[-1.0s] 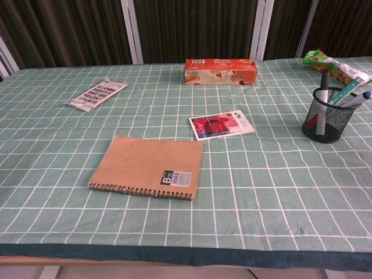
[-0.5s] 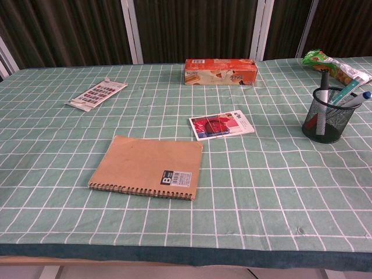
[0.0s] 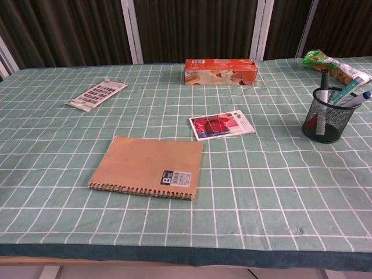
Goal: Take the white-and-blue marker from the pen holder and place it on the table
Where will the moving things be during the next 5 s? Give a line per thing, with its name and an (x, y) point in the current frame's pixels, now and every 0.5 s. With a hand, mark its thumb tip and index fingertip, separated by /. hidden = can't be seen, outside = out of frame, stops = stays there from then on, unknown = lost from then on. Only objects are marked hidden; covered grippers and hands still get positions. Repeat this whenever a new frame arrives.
white-and-blue marker: (342, 109) (342, 109) (342, 109) (342, 109) (342, 109) (342, 109) (342, 109) (342, 109) (342, 109) (345, 106) (342, 96)
five-fingered robot hand: outside outside (371, 99)/(363, 83) (366, 101)/(358, 87) (363, 106)/(356, 91) (366, 105)/(360, 91) (368, 104)/(364, 91) (368, 103)/(366, 91) (364, 103)/(362, 91) (366, 97)/(364, 87) (365, 87)/(362, 75)

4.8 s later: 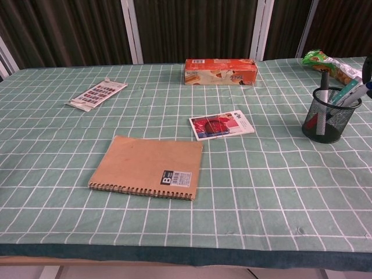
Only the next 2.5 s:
white-and-blue marker: (348, 102) (332, 88) (317, 88) (304, 121) (299, 145) (293, 162)
five-fingered robot hand: (368, 92)/(366, 82) (360, 78)/(357, 65) (345, 79)/(341, 65) (319, 115)/(314, 104) (321, 127)/(295, 77) outside

